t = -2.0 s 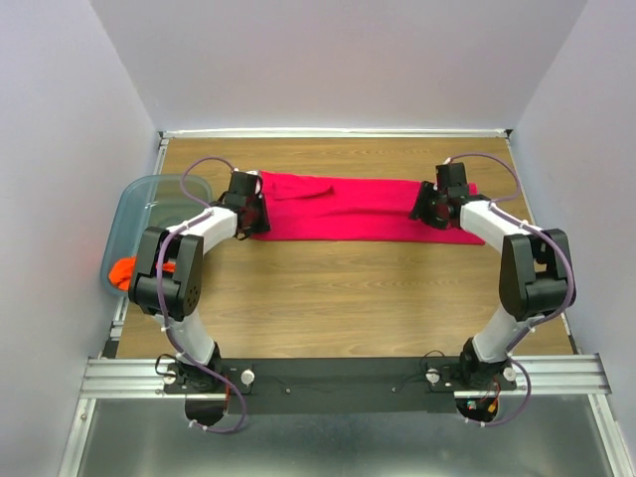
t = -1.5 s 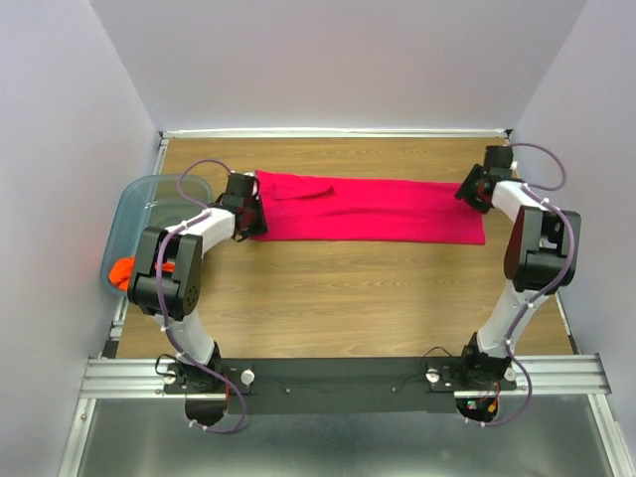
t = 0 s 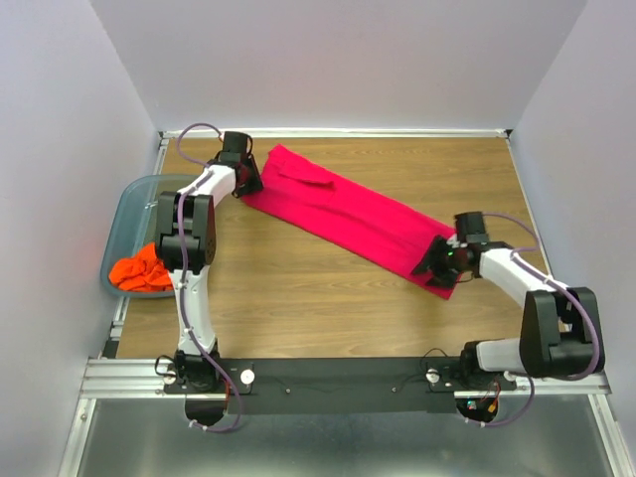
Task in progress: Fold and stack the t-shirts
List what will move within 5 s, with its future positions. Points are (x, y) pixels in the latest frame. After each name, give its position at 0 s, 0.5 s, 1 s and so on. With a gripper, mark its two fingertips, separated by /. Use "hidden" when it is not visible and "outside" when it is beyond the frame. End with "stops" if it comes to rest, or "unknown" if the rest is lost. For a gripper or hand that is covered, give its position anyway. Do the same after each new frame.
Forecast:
robot's left gripper: (252, 191)/(260, 188) (265, 175)/(281, 170) (298, 182)/(314, 173) (303, 182)/(317, 171) (309, 174)/(316, 169) (327, 171)/(334, 166) (322, 190)/(329, 186) (318, 192)/(325, 188) (312, 197)/(321, 192) (299, 181)/(313, 175) (288, 204)/(297, 201)
robot's right gripper: (413, 272)/(427, 283) (403, 242)/(421, 248) (404, 252)/(423, 259) (405, 250)/(425, 257) (406, 250)/(425, 256) (405, 252)/(425, 258) (405, 253)/(425, 259) (405, 256)/(425, 263) (405, 262)/(425, 269) (405, 263)/(425, 269) (406, 278)/(415, 280)

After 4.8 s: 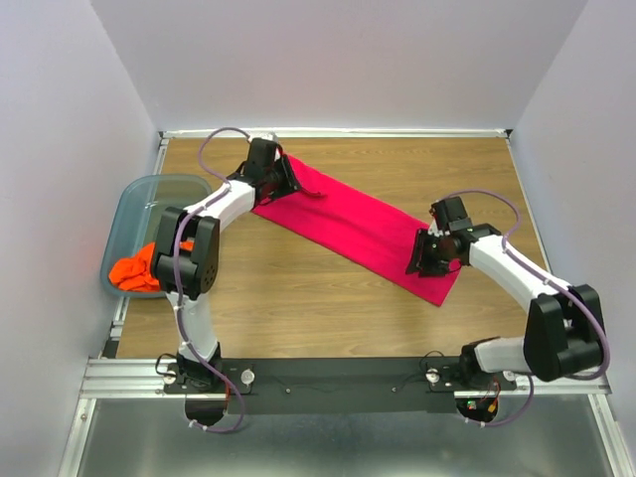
pink t-shirt: (356, 227) (352, 228) (337, 245) (330, 253) (330, 253) (330, 253) (329, 250) (326, 235) stops
robot's left gripper: (290, 192)/(300, 188) (288, 198)/(297, 196) (292, 183)/(304, 181) (293, 179)/(311, 177) (287, 190)/(305, 186) (302, 208)/(316, 205) (306, 201)/(318, 199) (311, 180)/(324, 179) (275, 211)/(299, 208) (269, 297)/(290, 296) (273, 312)/(294, 312)
robot's right gripper: (407, 272)/(418, 274) (401, 291)/(411, 292) (325, 334)/(333, 331) (292, 332)/(305, 323) (364, 276)/(377, 274) (374, 296)/(383, 295) (369, 304)/(377, 304) (354, 298)/(363, 299) (359, 285)/(377, 286) (360, 311)/(378, 312) (363, 322)/(372, 322)

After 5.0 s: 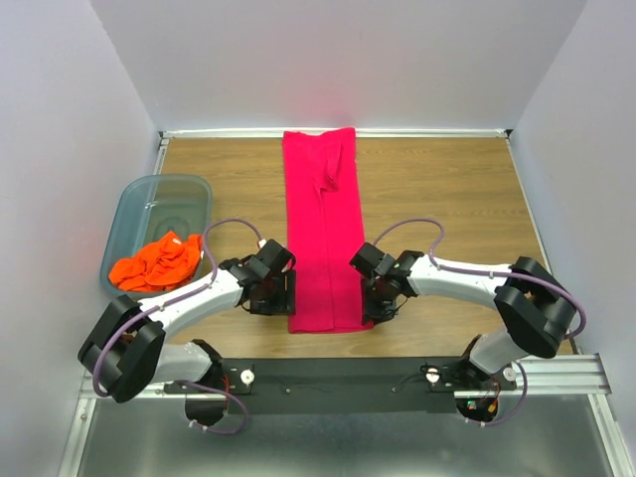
pink t-shirt: (325, 232) (326, 232) (326, 232) (326, 232) (327, 233) (328, 234) (328, 234) (328, 234) (329, 225) (328, 211) (328, 205)
robot's left gripper: (273, 312)/(294, 312) (277, 320)/(299, 320) (289, 331)/(302, 331) (298, 336)/(311, 335) (290, 332)/(305, 331) (305, 323)/(320, 322) (296, 333)/(311, 332) (310, 331)/(310, 331) (307, 329)/(307, 329) (295, 244)/(295, 244) (294, 228)/(294, 228)
robot's right gripper: (363, 322)/(372, 322) (369, 322)/(369, 322) (371, 323)/(371, 323) (372, 323)/(372, 323) (375, 323)/(375, 323) (375, 323)/(375, 323) (375, 323)/(375, 323) (375, 323)/(375, 323) (382, 324)/(382, 324) (371, 241)/(371, 241) (368, 228)/(368, 228)

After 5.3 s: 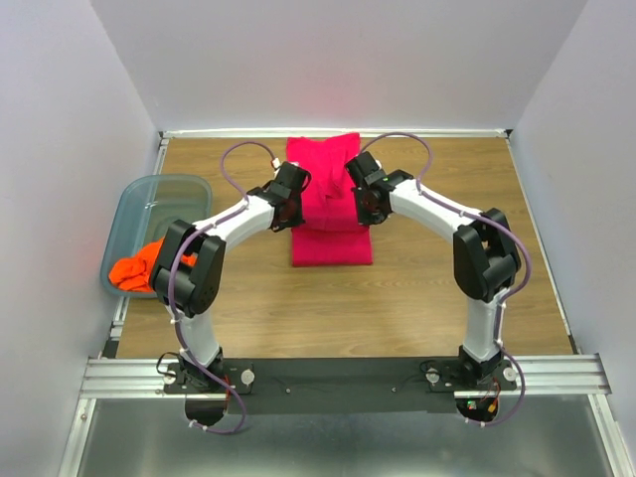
pink t-shirt: (328, 201) (328, 201) (329, 201) (329, 201) (329, 200) (327, 201) (324, 208) (321, 212) stops
robot's left gripper: (293, 223)/(293, 223) (293, 225)/(293, 225) (273, 220)/(295, 217) (307, 244)/(307, 244) (315, 254)/(315, 254) (315, 254)/(315, 254) (305, 267)/(309, 267) (298, 256)/(301, 255) (297, 280)/(297, 280) (298, 274)/(298, 274) (306, 275)/(306, 275)
robot's right gripper: (367, 223)/(367, 223) (365, 224)/(365, 224) (362, 218)/(378, 216) (348, 220)/(352, 220) (340, 239)/(342, 239) (335, 219)/(337, 219) (337, 190)/(348, 189) (339, 243)/(345, 243) (347, 274)/(347, 274) (356, 274)/(356, 274) (355, 272)/(355, 272)

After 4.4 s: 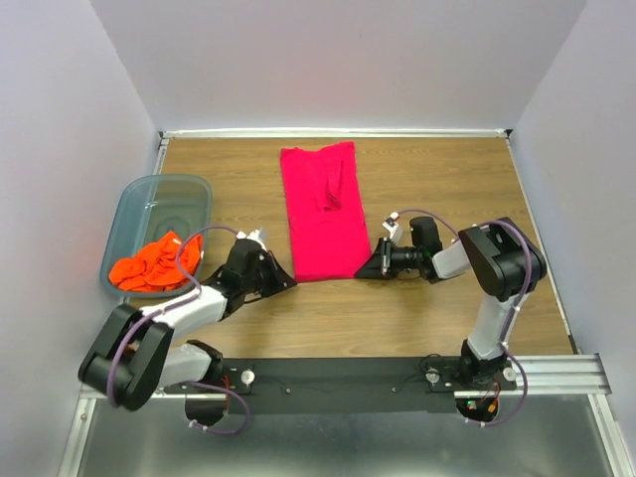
robot's left gripper: (296, 282)/(296, 282) (308, 266)/(308, 266) (301, 279)/(301, 279) (304, 214)/(304, 214) (295, 222)/(295, 222) (292, 225)/(292, 225) (274, 224)/(292, 221) (274, 272)/(295, 271) (275, 276)/(296, 275) (277, 280)/(297, 280) (286, 274)/(299, 274)
robot's right gripper: (356, 275)/(356, 275) (355, 272)/(355, 272) (361, 272)/(361, 272) (353, 215)/(353, 215) (349, 212)/(350, 212) (360, 222)/(360, 223) (365, 220)/(387, 223) (359, 281)/(377, 281) (363, 282)/(373, 283) (366, 281)/(366, 281) (368, 281)/(368, 281)

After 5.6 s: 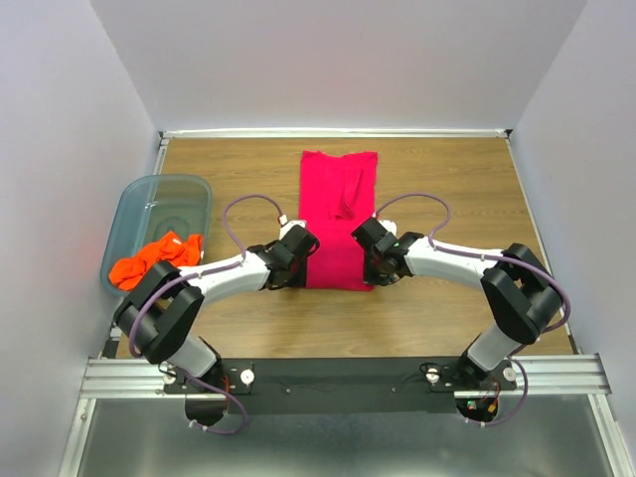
pink t-shirt: (336, 221) (337, 230) (339, 243) (342, 245) (342, 245) (341, 241) (339, 236) stops
robot's left gripper: (291, 280)/(301, 281) (304, 280)/(304, 280) (304, 312)/(304, 312) (307, 310)/(307, 310) (299, 249)/(299, 249) (295, 237)/(295, 237) (296, 232)/(296, 232) (296, 230)/(296, 230) (278, 218)/(295, 217) (288, 232)/(303, 232) (279, 217)/(296, 216)
robot's right gripper: (369, 282)/(369, 282) (371, 283)/(371, 283) (389, 302)/(389, 302) (391, 282)/(391, 282) (383, 220)/(383, 220) (372, 206)/(372, 206) (369, 208)/(369, 208) (369, 210)/(369, 210) (371, 203)/(388, 201) (341, 208)/(348, 207) (371, 197)/(386, 195)

